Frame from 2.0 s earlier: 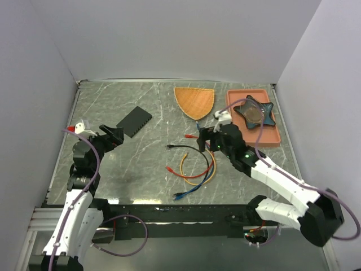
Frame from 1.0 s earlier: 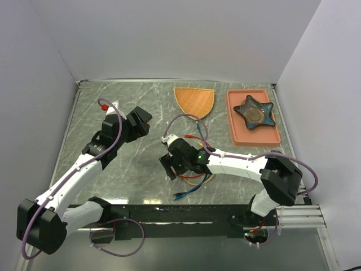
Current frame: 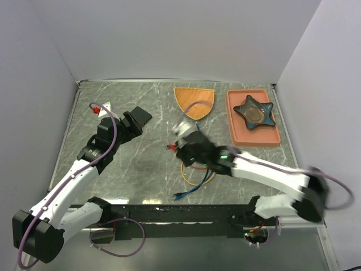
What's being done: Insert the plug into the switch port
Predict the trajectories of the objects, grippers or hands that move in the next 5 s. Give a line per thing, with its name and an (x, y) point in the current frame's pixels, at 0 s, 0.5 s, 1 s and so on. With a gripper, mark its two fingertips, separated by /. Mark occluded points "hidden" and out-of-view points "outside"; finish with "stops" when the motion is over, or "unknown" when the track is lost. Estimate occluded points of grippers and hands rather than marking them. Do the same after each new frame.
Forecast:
red ethernet cable: (195, 152) (224, 141) (228, 128) (235, 117) (245, 112) (216, 123) (197, 144) (195, 148) stops
blue ethernet cable: (200, 165) (202, 165) (202, 165) (202, 165) (206, 165) (210, 165) stops
yellow ethernet cable: (199, 166) (215, 167) (220, 162) (221, 160) (234, 166) (242, 170) stops
robot's left gripper: (123, 132)/(140, 124) (123, 132)/(140, 124) (124, 132)/(141, 125) (125, 132)/(142, 125) (128, 132)/(145, 126) (128, 130)/(145, 125) (138, 129)/(151, 126) (154, 133)/(162, 133) (158, 133)/(167, 133) (156, 130)/(165, 129) (166, 132)/(172, 135)
robot's right gripper: (178, 155)/(178, 155) (241, 118)/(241, 118) (223, 109)/(223, 109) (237, 97)/(237, 97) (257, 83)/(257, 83) (184, 120)/(184, 120) (178, 151)/(178, 151) (175, 151)/(175, 151) (178, 148)/(178, 148) stops

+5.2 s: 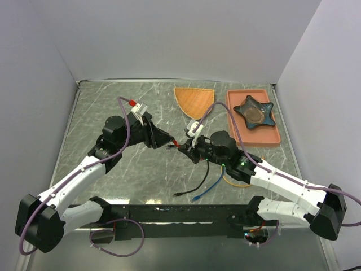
red ethernet cable: (197, 149) (196, 148) (193, 142) (190, 136) (189, 135) (189, 135) (188, 134) (192, 135) (199, 135) (201, 139) (200, 142)
robot's left gripper: (168, 134)/(173, 137) (173, 135)/(174, 136) (172, 130)/(172, 130) (168, 125)/(169, 125) (168, 125)/(169, 125) (169, 125)/(169, 125) (168, 125)/(169, 125) (163, 126)/(172, 124) (150, 112)/(167, 108) (128, 102)/(144, 96) (129, 113)/(144, 109)
robot's right gripper: (178, 148)/(178, 148) (178, 150)/(178, 150) (174, 151)/(184, 138) (171, 142)/(181, 131) (169, 136)/(175, 131) (169, 136)/(174, 131) (170, 133)/(173, 131) (171, 130)/(171, 130) (184, 136)/(184, 136) (185, 141)/(185, 141) (185, 145)/(185, 145)

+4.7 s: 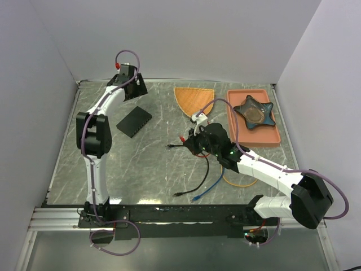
black network switch: (134, 122) (134, 122) (135, 138) (140, 153) (142, 159) (143, 162) (145, 165) (147, 167) (147, 167) (148, 168) (149, 170)
red ethernet cable: (201, 141) (200, 143) (198, 144) (197, 149) (196, 154) (194, 159) (193, 162) (192, 164) (190, 167) stops
robot's left gripper: (128, 99)/(144, 94) (129, 115)/(144, 110) (131, 127)/(144, 123) (137, 141)/(151, 137) (130, 145)/(146, 139) (126, 156)/(140, 149) (135, 162)/(148, 156) (131, 158)/(145, 152) (129, 162)/(143, 155) (138, 163)/(150, 157) (140, 166)/(151, 160)
robot's right gripper: (185, 143)/(185, 143) (185, 145)/(185, 145) (183, 150)/(183, 150) (178, 159)/(178, 159) (174, 167)/(174, 167) (174, 175)/(174, 175) (173, 178)/(173, 178) (173, 180)/(173, 180) (168, 185)/(168, 185) stops

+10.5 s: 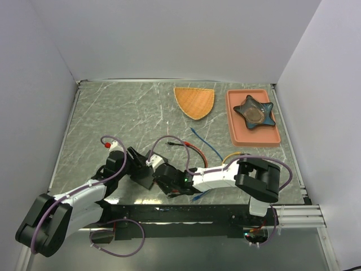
black network switch: (148, 169) (148, 169) (147, 169) (145, 168) stops
red ethernet cable: (188, 170) (187, 170) (187, 169) (186, 168) (185, 166) stops
black ethernet cable: (190, 168) (190, 168) (190, 168) (189, 168) (188, 167) (188, 167) (188, 167) (188, 167) (188, 167) (188, 167) (178, 169)
robot's left gripper: (140, 164)/(148, 159) (140, 164)/(148, 159) (139, 164)/(148, 158) (137, 163)/(151, 156) (131, 163)/(147, 154) (126, 142)/(142, 135) (131, 116)/(147, 110) (140, 130)/(153, 124) stops
robot's right gripper: (160, 184)/(160, 184) (159, 184)/(159, 184) (159, 184)/(159, 184) (158, 182)/(158, 182) (152, 177)/(156, 174) (151, 167)/(166, 156) (166, 152)/(180, 140) (166, 150)/(178, 139) (168, 148)/(179, 138) (168, 145)/(176, 139) (176, 143)/(176, 143)

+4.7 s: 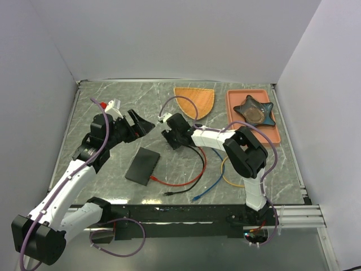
black network switch: (143, 166) (143, 166) (145, 165) (153, 160) stops
red ethernet cable: (184, 165) (183, 163) (183, 157) (183, 142) stops
black ethernet cable: (188, 167) (172, 170) (186, 153) (209, 131) (197, 146) (184, 160) (182, 166) (182, 167) (183, 167) (185, 163) (188, 161)
robot's left gripper: (140, 131)/(154, 125) (139, 132)/(152, 126) (136, 132)/(150, 126) (136, 132)/(150, 126) (137, 132)/(151, 126) (151, 129)/(160, 130) (168, 134)/(175, 140) (180, 137)/(186, 142) (182, 139)/(182, 139) (182, 133)/(183, 133) (175, 129)/(176, 128)
robot's right gripper: (171, 145)/(176, 141) (179, 139)/(179, 139) (197, 108)/(197, 108) (225, 101)/(225, 101) (207, 121)/(207, 121) (186, 139)/(186, 139) (181, 148)/(181, 148) (180, 150)/(180, 150) (183, 147)/(183, 147) (183, 144)/(192, 129) (177, 144)/(190, 126)

